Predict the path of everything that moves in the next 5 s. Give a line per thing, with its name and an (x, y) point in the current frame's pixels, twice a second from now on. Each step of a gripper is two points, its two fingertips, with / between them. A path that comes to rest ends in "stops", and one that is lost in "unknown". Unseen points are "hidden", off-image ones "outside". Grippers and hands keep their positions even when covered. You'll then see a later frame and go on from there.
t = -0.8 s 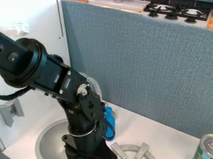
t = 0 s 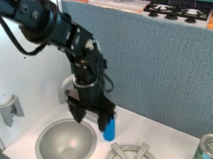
blue plastic bottle: (109, 125) (109, 125) (109, 125) (109, 125) (108, 125) (106, 122) (116, 127) (132, 148) (135, 153) stops
black robot gripper: (79, 123)/(102, 131) (86, 118)/(106, 126) (92, 113)/(110, 121) (97, 113)/(112, 119) (102, 116)/(110, 118) (100, 113)/(109, 117) (110, 118)/(119, 121) (126, 140)/(135, 145) (129, 144)/(139, 149) (130, 144)/(140, 150) (126, 139)/(142, 150)

